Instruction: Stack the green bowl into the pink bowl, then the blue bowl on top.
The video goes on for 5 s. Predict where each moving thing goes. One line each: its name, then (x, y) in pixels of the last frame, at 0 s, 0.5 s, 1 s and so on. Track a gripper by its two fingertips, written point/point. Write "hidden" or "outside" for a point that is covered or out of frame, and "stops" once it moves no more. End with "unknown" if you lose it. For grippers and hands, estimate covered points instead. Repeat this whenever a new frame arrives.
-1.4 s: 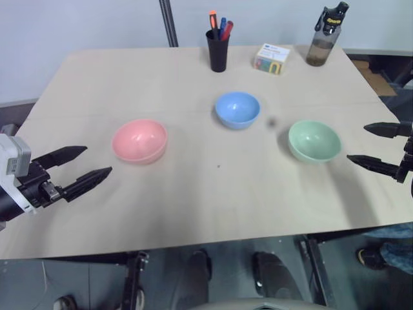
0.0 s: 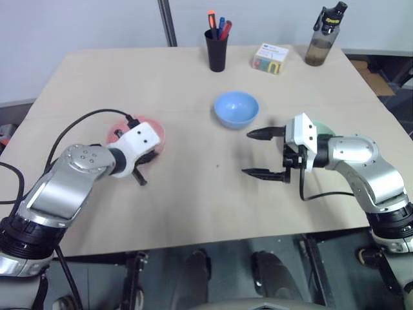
pink bowl: (136, 139) (162, 145) (193, 152) (218, 158) (218, 158) (218, 158) (216, 158) (213, 159) (213, 159) (216, 159) (218, 159)
green bowl: (314, 141) (314, 141) (314, 141) (312, 138) (281, 122) (214, 154) (215, 157) (212, 158) (212, 158) (214, 157) (218, 157)
blue bowl: (237, 110) (237, 110) (237, 110) (237, 110) (237, 110) (237, 110) (234, 110) (232, 109) (234, 105) (231, 110) (221, 142)
left gripper: (146, 142)/(159, 153) (157, 143)/(170, 158) (167, 139)/(182, 162) (170, 135)/(186, 165) (163, 140)/(179, 170) (159, 137)/(177, 167) (161, 142)/(180, 172) (145, 150)/(171, 177) (145, 149)/(172, 175) (148, 145)/(172, 172) (144, 149)/(167, 176)
right gripper: (247, 135)/(241, 170) (261, 139)/(255, 166) (278, 142)/(270, 160) (293, 143)/(287, 150) (270, 138)/(264, 144) (203, 160)/(201, 171) (243, 105)/(240, 130) (229, 121)/(232, 132) (236, 125)/(236, 131) (242, 126)/(241, 137) (247, 134)/(247, 160)

